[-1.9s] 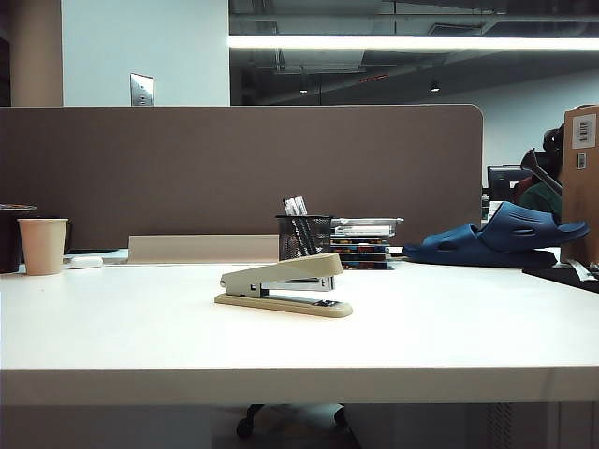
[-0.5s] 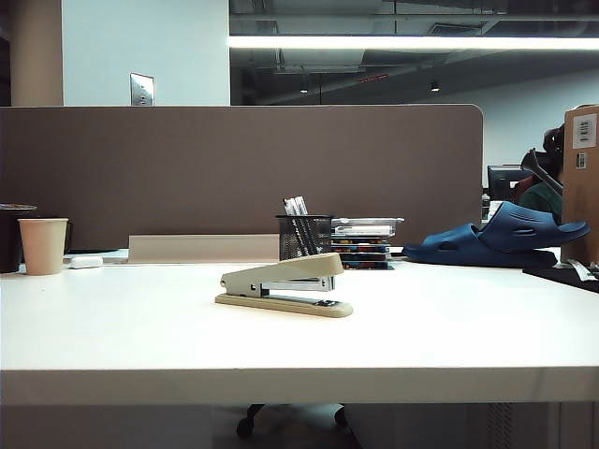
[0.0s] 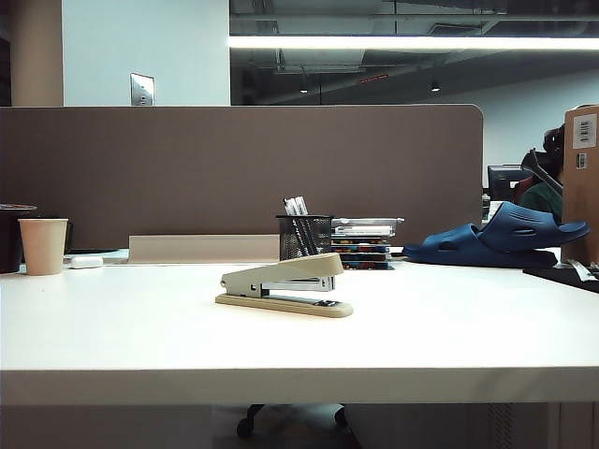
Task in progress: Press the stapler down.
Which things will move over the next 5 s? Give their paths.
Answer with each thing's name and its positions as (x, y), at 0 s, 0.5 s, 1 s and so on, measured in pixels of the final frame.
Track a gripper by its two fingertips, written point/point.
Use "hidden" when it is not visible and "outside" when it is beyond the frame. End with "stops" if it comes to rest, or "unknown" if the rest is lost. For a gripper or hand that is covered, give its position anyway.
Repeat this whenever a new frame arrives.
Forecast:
robot's left gripper: outside (4, 175)/(4, 175) (3, 181)/(3, 181) stops
robot's right gripper: outside outside outside (462, 7)/(462, 7) (366, 110)/(366, 110) (320, 201)/(320, 201) (320, 237)/(320, 237) (322, 250)/(322, 250) (325, 260)/(325, 260) (322, 268)/(322, 268) (322, 272)/(322, 272)

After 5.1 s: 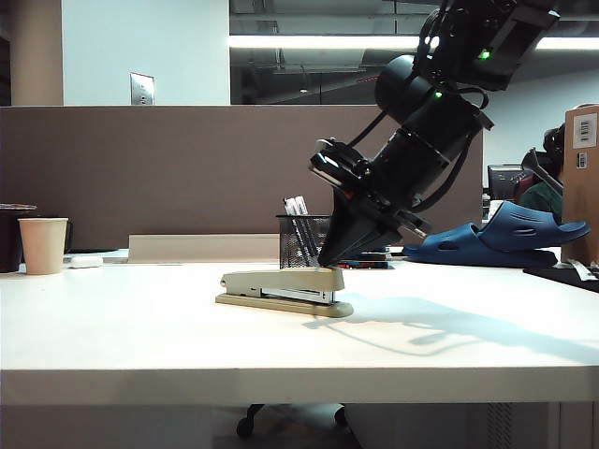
robot's left gripper: (3, 181)/(3, 181) (3, 181)/(3, 181) (3, 181)/(3, 181) (3, 181)/(3, 181) (3, 181)/(3, 181) outside outside outside outside outside outside
robot's right gripper: (322, 272)/(322, 272) (322, 272)/(322, 272) (322, 273)/(322, 273) (324, 264)/(325, 264) (317, 208)/(317, 208) (412, 27)/(412, 27) outside outside outside outside outside

